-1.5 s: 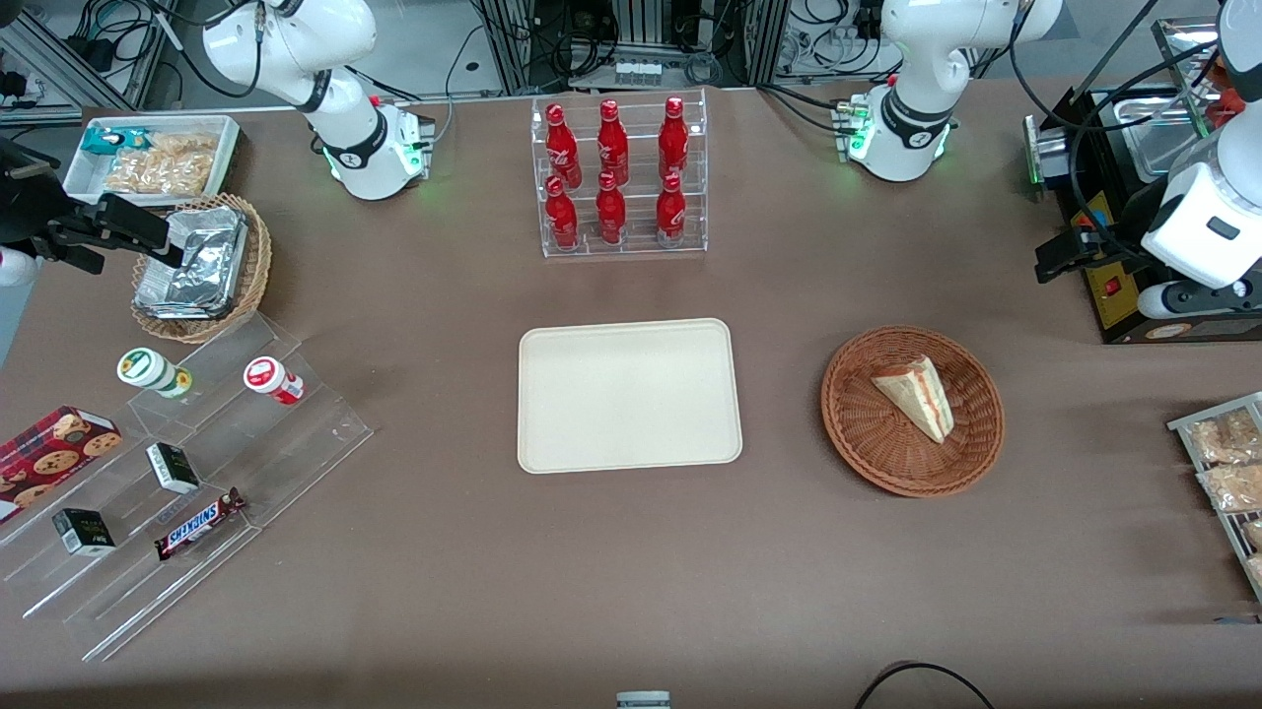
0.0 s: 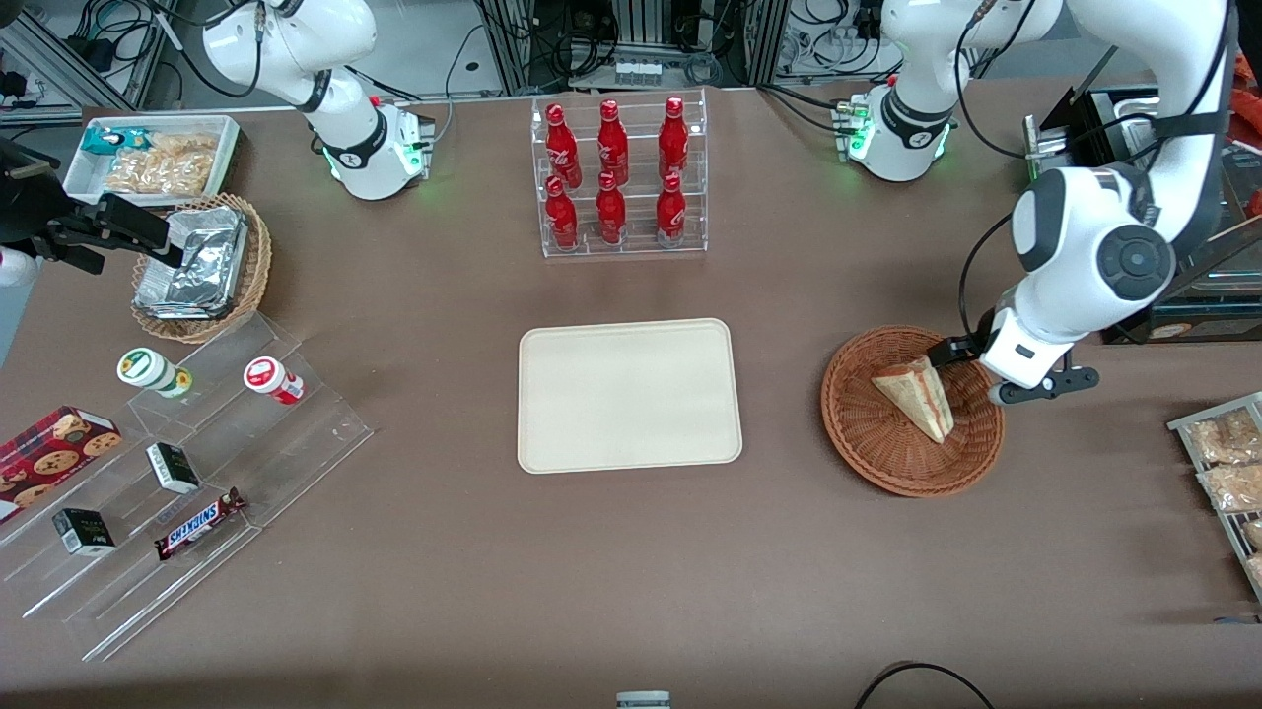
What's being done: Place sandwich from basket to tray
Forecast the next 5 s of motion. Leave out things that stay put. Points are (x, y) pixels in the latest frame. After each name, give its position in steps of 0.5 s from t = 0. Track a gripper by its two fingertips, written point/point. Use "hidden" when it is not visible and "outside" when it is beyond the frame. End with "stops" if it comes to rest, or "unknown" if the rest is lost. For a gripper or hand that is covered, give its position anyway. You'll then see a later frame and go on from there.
triangular sandwich: (917, 396) (917, 396) (917, 396) (917, 396) (919, 391) (913, 386) (868, 390) hidden (668, 400) (645, 396) (639, 394)
gripper: (937, 364)/(993, 351) (923, 382)/(960, 345) (918, 392)/(946, 351) (908, 399)/(935, 359) (911, 390)/(926, 366) (925, 372)/(931, 365) (845, 379)/(853, 375) (738, 376)/(747, 374) (667, 377)/(674, 375) (642, 374)/(649, 372) (630, 377)/(647, 373)

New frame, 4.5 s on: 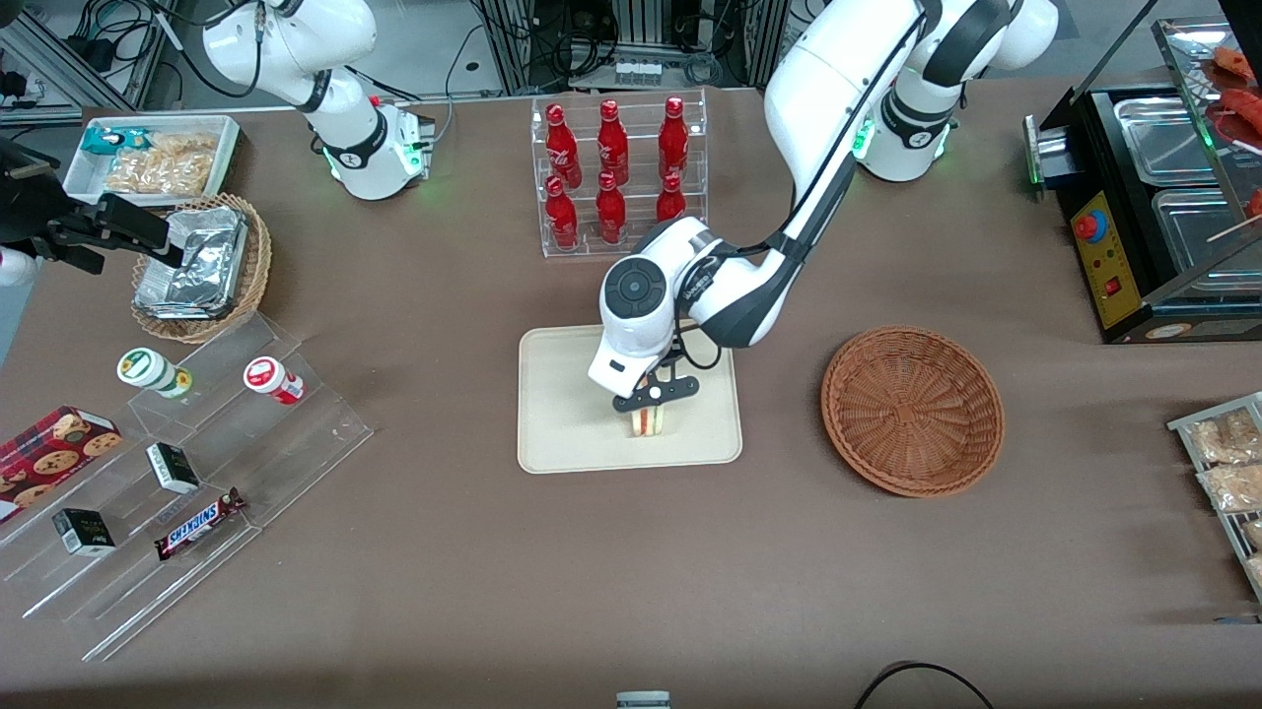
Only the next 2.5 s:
gripper: (641, 374)/(649, 372) (629, 377)/(647, 373) (615, 374)/(669, 359) (691, 387)/(747, 362) (789, 395)/(848, 370) (871, 373)/(931, 345)

